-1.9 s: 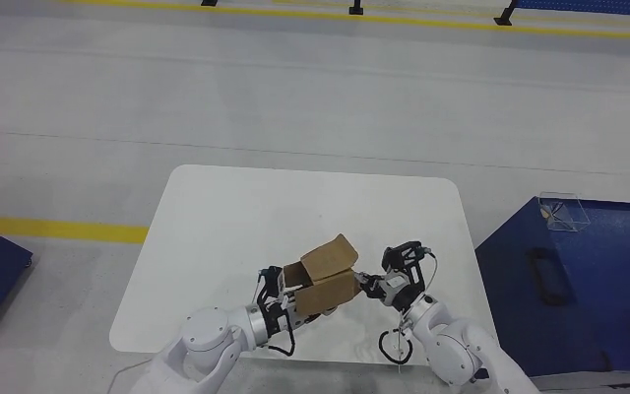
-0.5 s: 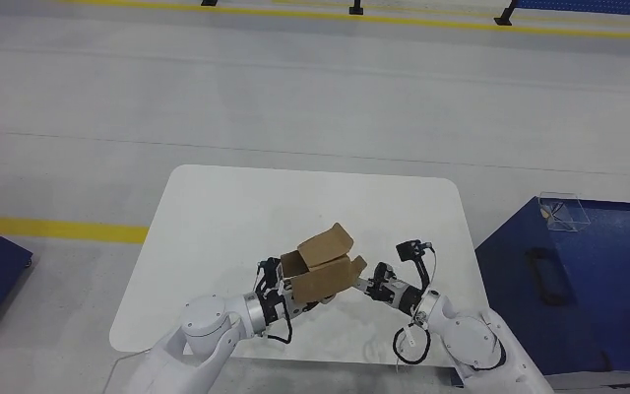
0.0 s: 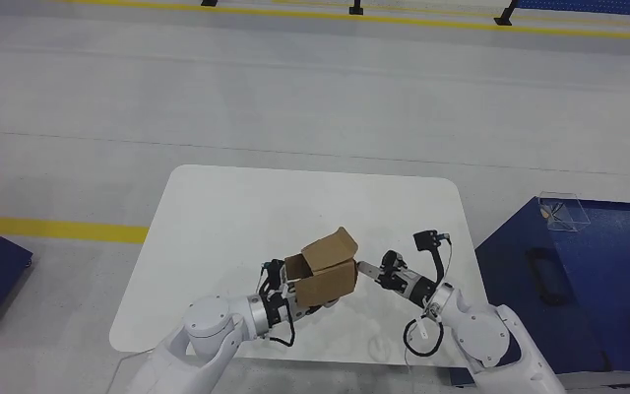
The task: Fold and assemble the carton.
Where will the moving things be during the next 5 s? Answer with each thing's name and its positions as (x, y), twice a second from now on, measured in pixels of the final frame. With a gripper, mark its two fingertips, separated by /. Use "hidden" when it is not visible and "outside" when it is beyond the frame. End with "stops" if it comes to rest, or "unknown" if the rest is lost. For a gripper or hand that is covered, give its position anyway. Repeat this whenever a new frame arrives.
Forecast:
brown cardboard carton: (322, 271) (324, 274) (323, 273) (323, 272) (325, 275) (329, 278) (328, 281) (328, 284) (324, 286) (318, 287) (312, 289)
robot's left gripper: (339, 284)/(339, 284) (340, 288)/(340, 287) (339, 287)/(339, 286) (339, 286)/(339, 286) (342, 289)/(342, 289) (346, 293)/(346, 292) (346, 289)/(346, 288) (364, 312)/(364, 311) (330, 295)/(330, 294) (349, 307)/(319, 284) (311, 304)/(290, 242)
robot's right gripper: (357, 265)/(383, 259) (349, 266)/(378, 258) (343, 267)/(373, 258) (347, 268)/(376, 262) (349, 265)/(376, 260) (370, 254)/(390, 252) (418, 234)/(421, 241) stops

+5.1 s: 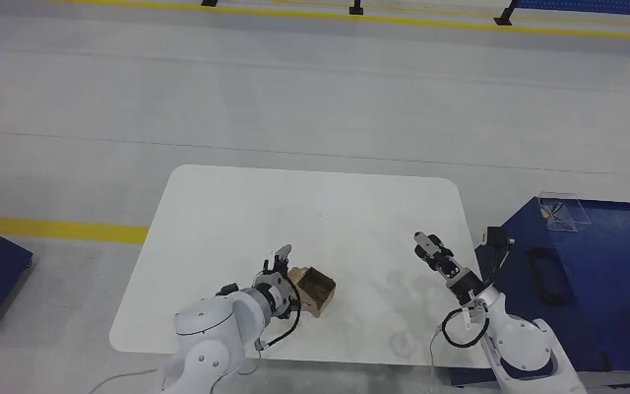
robot's left gripper: (304, 306)/(288, 243) (302, 304)/(286, 242) (256, 328)/(285, 280) (268, 329)/(305, 289) (274, 326)/(314, 288) (285, 321)/(324, 282) (294, 309)/(319, 264) (286, 294)/(291, 252) (286, 299)/(271, 261) (286, 288)/(270, 255) (293, 289)/(277, 257)
robot's right gripper: (418, 234)/(421, 241) (414, 235)/(418, 241) (336, 252)/(382, 243) (315, 277)/(360, 261) (317, 275)/(362, 260) (315, 262)/(361, 246) (323, 255)/(371, 245) (327, 250)/(375, 244) (312, 267)/(361, 252) (308, 275)/(357, 257) (325, 261)/(375, 250)

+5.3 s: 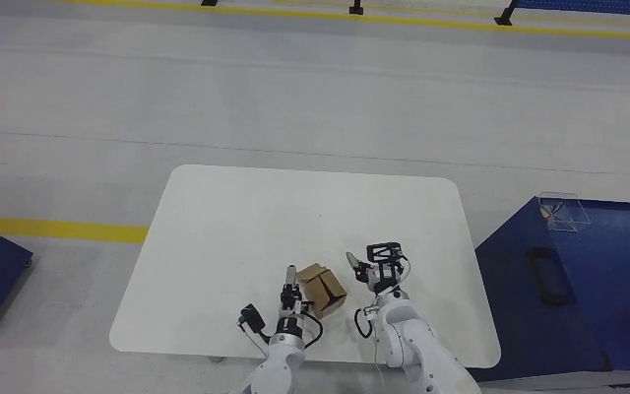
brown cardboard carton: (323, 290) (332, 287) (339, 285) (339, 284) (337, 284) (335, 283) (333, 282) (338, 280) (342, 280) (338, 279) (338, 285)
robot's left gripper: (304, 298)/(291, 265) (332, 307)/(330, 269) (345, 299)/(345, 264) (316, 300)/(305, 269) (315, 300)/(290, 269) (316, 295)/(293, 266) (301, 281)/(275, 261) (314, 270)/(285, 256) (312, 264)/(286, 247) (310, 277)/(295, 247) (300, 289)/(276, 259)
robot's right gripper: (345, 254)/(395, 248) (366, 252)/(417, 251) (361, 253)/(412, 250) (337, 263)/(386, 253) (333, 264)/(382, 253) (333, 264)/(382, 252) (332, 266)/(380, 254) (334, 267)/(383, 254) (373, 261)/(422, 258) (351, 266)/(397, 256) (340, 260)/(385, 247)

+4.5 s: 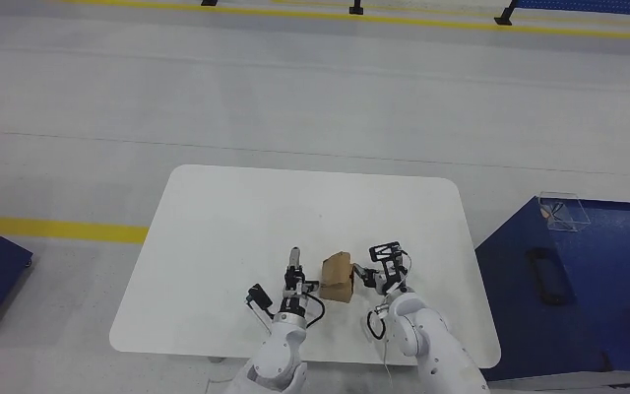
robot's left gripper: (310, 277)/(295, 247) (300, 289)/(276, 259) (313, 303)/(312, 262) (313, 312)/(328, 274) (317, 306)/(332, 280) (321, 304)/(333, 281) (320, 303)/(331, 277) (322, 300)/(331, 279) (321, 300)/(331, 280) (321, 300)/(330, 280) (315, 298)/(326, 274)
robot's right gripper: (351, 266)/(397, 256) (340, 260)/(385, 247) (351, 259)/(399, 248) (354, 257)/(401, 248) (351, 262)/(400, 247) (347, 265)/(392, 250) (347, 263)/(390, 249) (341, 270)/(383, 252) (342, 269)/(384, 252) (341, 267)/(383, 251) (339, 272)/(381, 255)

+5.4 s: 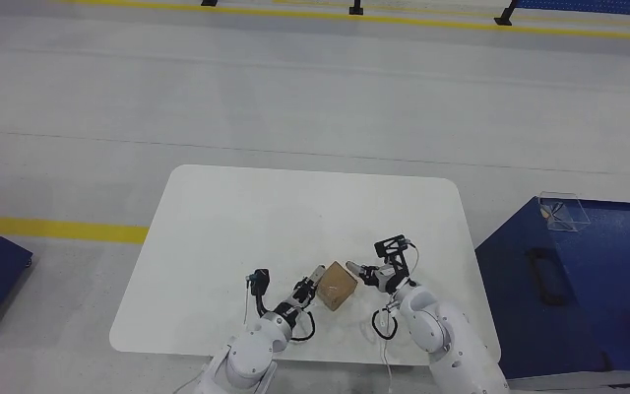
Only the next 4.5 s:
brown cardboard carton: (336, 286) (336, 286) (336, 286) (339, 284) (331, 278) (322, 291) (320, 294) (320, 294) (322, 292) (324, 290)
robot's left gripper: (306, 295)/(323, 266) (298, 272)/(342, 299) (310, 270)/(352, 307) (324, 272)/(346, 290) (309, 276)/(328, 272) (295, 288)/(316, 263) (312, 275)/(351, 294) (328, 282)/(328, 283) (325, 282)/(326, 282) (326, 277)/(327, 277)
robot's right gripper: (345, 265)/(387, 251) (353, 259)/(395, 252) (354, 258)/(396, 252) (354, 258)/(396, 252) (369, 251)/(411, 251) stops

